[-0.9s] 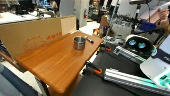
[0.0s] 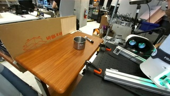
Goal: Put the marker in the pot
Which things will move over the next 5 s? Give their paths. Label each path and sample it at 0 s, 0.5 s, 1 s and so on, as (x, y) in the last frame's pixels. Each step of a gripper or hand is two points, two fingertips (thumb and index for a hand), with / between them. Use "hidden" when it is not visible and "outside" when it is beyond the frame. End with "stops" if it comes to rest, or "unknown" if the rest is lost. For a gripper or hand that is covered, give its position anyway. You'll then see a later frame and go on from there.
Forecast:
black robot gripper: outside (106, 11)/(114, 12) (99, 22)/(108, 22) (98, 25)/(106, 26) (94, 32)/(101, 33) (90, 36)/(98, 36) (88, 38)/(95, 38) (87, 38)/(93, 37) (87, 38)/(92, 38) (87, 38)/(90, 38) (86, 37)/(88, 37)
operator's hand: outside (162, 2)/(159, 2) (157, 3)/(153, 6) (148, 10)/(144, 13) (141, 15)/(137, 18) (138, 20)/(134, 21) (138, 19)/(133, 21) (139, 18)/(134, 19) (140, 15)/(136, 17) (142, 12)/(138, 16) (145, 9)/(140, 13)

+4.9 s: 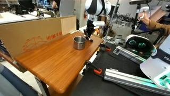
black and white marker: (88, 38) (85, 35) (83, 32) (81, 29) (77, 28) (76, 32) (80, 35) (84, 37) (82, 40) stops
black robot gripper: (87, 38)/(89, 38) (85, 34)/(86, 34) (82, 30)/(84, 31) (80, 26)/(82, 27) (77, 25)/(79, 26) (76, 29)/(78, 29) (79, 31)/(82, 32) (83, 34)/(86, 34) (83, 37)/(88, 36) (81, 34)/(87, 33) (78, 31)/(86, 29)
operator's hand: (144, 10)/(139, 14) (149, 6)/(144, 9) (154, 1)/(148, 5) (157, 0)/(152, 2) (161, 0)/(155, 2) (161, 0)/(155, 2) (157, 2)/(152, 5) (154, 3)/(148, 8) (153, 4)/(147, 9) (156, 3)/(150, 7) (158, 2)/(153, 5)

